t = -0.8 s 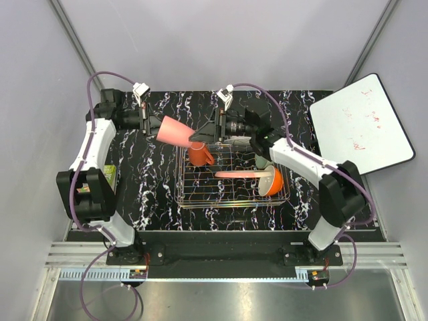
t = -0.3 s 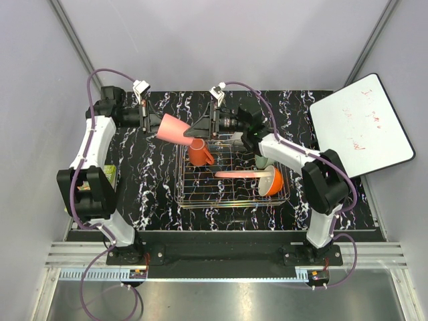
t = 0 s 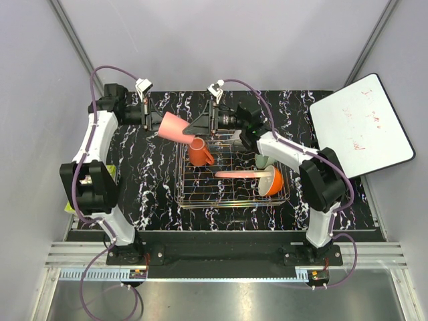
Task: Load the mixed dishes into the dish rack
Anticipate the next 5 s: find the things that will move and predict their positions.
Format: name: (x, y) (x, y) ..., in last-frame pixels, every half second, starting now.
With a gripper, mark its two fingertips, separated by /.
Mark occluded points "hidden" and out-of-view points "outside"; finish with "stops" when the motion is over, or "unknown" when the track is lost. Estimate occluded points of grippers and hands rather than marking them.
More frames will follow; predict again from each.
pink cup: (176, 129) (173, 128) (184, 134) (195, 156) (202, 172) (201, 175) (195, 176) (200, 179) (201, 181) (199, 184) (193, 183)
robot's left gripper: (176, 127)/(176, 127) (176, 128)/(176, 128) (156, 127)/(157, 129) (148, 142)/(152, 142) (142, 154)/(157, 155) (140, 156)/(155, 157) (139, 155)/(155, 157) (141, 155)/(156, 157) (143, 157)/(159, 159) stops
robot's right gripper: (184, 132)/(185, 133) (183, 133)/(184, 134) (190, 138)/(196, 138) (201, 159)/(213, 154) (203, 173)/(215, 165) (201, 178)/(212, 170) (195, 180)/(206, 172) (201, 184)/(212, 174) (201, 188)/(212, 178) (198, 190)/(209, 180) (193, 187)/(203, 177)

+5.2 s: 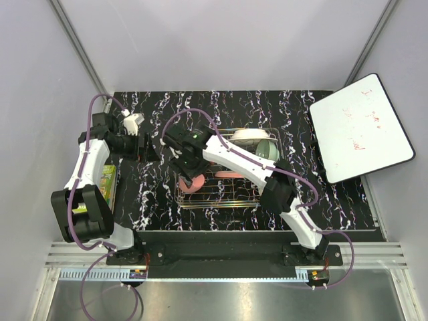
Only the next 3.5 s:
pink cup: (191, 182) (189, 183) (194, 183) (201, 186) (200, 184) stops
robot's right gripper: (190, 185)/(201, 175) (183, 180)/(194, 170) (191, 184)/(202, 174) (197, 186)/(207, 176) (191, 188)/(207, 172) (193, 177)/(210, 160) (247, 146)/(271, 138) (252, 146)/(276, 139)

